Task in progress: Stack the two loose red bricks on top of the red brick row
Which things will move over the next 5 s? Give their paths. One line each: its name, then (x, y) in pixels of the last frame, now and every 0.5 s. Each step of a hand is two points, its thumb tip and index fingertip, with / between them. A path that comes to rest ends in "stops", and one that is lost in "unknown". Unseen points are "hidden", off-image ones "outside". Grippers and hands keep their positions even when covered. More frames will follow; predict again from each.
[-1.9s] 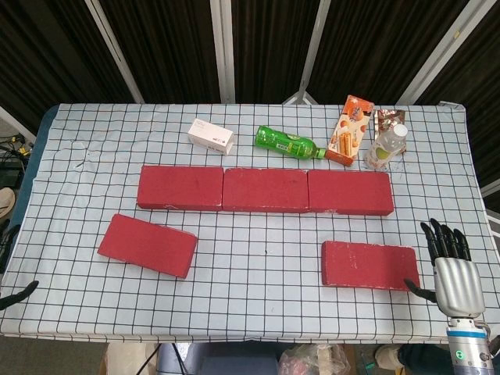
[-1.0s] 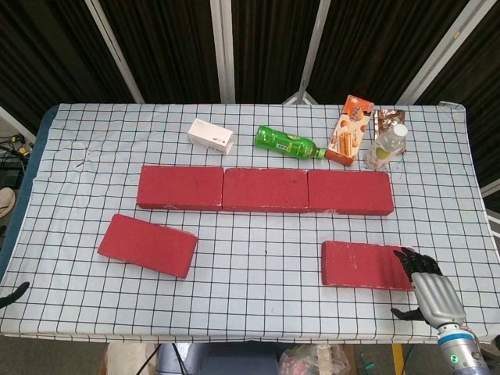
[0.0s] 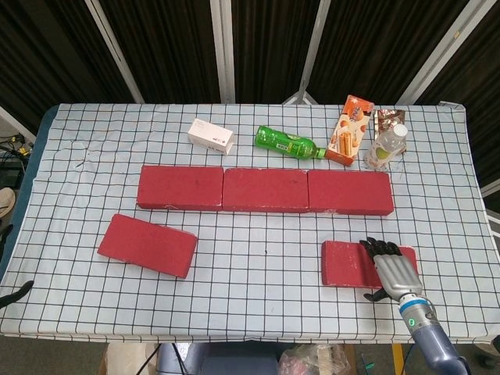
red brick: (370, 266) (370, 266) (370, 264) (367, 262) (367, 227) (343, 191) (314, 186) (304, 185) (304, 185) (307, 184) (309, 185)
right robot hand: (364, 295)/(360, 241) (362, 290)/(358, 239) (362, 286)/(357, 239) (359, 284)/(356, 237) (358, 250)/(353, 201) (335, 212)/(331, 165) (305, 203)/(301, 159) (295, 202)/(291, 159) (296, 202)/(291, 159) (299, 201)/(294, 158) (301, 201)/(297, 158)

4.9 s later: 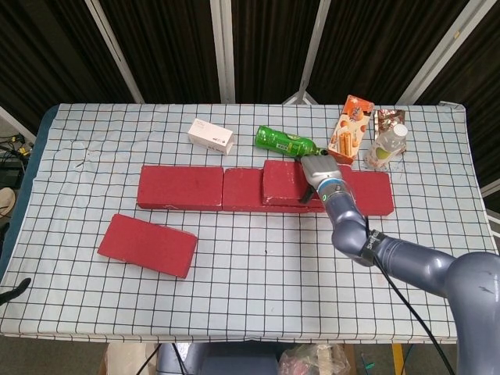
left robot hand: (30, 280)/(7, 223) (30, 280)/(8, 223) (30, 280)/(8, 223) (30, 280)/(8, 223) (29, 280)/(7, 223) (28, 279)/(5, 223) (30, 279)/(7, 222) (44, 280)/(29, 224) (74, 283)/(74, 227) (107, 281)/(125, 227) (131, 267)/(156, 218)
right robot hand: (301, 201)/(296, 158) (304, 202)/(298, 159) (304, 202)/(299, 158) (305, 202)/(300, 156) (306, 203)/(299, 155) (311, 196)/(305, 145) (335, 192)/(335, 136) (380, 223)/(388, 164) (406, 269)/(423, 210) (414, 285)/(436, 227) (412, 286)/(433, 229)

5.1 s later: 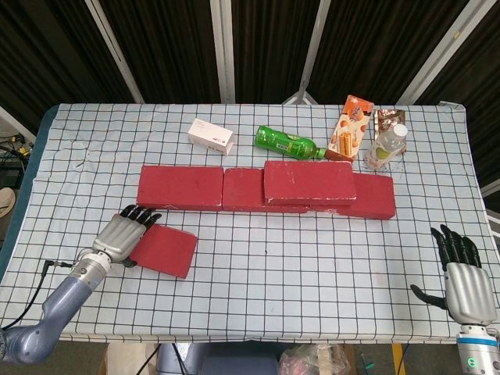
red brick: (148, 245) (148, 245) (148, 245) (148, 245) (148, 245) (148, 245) (150, 245) (155, 230) (172, 200) (191, 183) (201, 178)
left robot hand: (136, 263)/(161, 216) (138, 264)/(163, 218) (132, 264)/(156, 217) (127, 264)/(150, 217) (128, 264)/(151, 217) (130, 263)/(153, 218) (133, 262)/(155, 220) (135, 248)/(157, 202) (155, 222)/(170, 173) (176, 203)/(188, 157) (188, 198)/(200, 153)
right robot hand: (412, 286)/(432, 229) (409, 286)/(429, 229) (408, 286)/(427, 229) (407, 287)/(426, 231) (405, 288)/(423, 232) (403, 288)/(421, 232) (403, 288)/(421, 232) (406, 287)/(426, 231) (409, 285)/(429, 231) (416, 283)/(440, 229) (421, 282)/(445, 229)

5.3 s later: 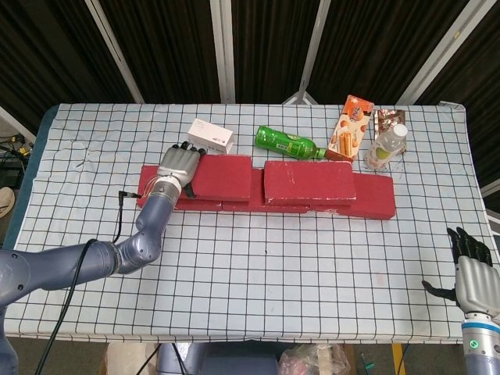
red brick: (206, 177) (211, 180) (214, 182) (218, 182) stops
left robot hand: (194, 197)/(205, 152) (198, 199)/(209, 155) (203, 200)/(212, 156) (207, 200)/(216, 157) (209, 201)/(218, 157) (209, 201)/(219, 157) (209, 202)/(219, 157) (209, 201)/(218, 156) (209, 201)/(218, 153) (207, 199)/(216, 149) (165, 195)/(173, 143)

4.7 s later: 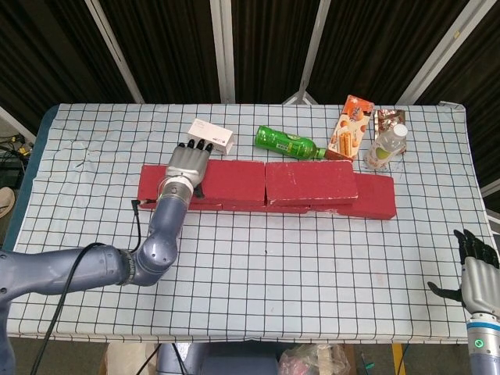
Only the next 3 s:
left robot hand: (202, 197)/(212, 145) (141, 195)/(148, 141) (146, 201)/(154, 155) (156, 206)/(165, 162) (164, 210)/(174, 166) stops

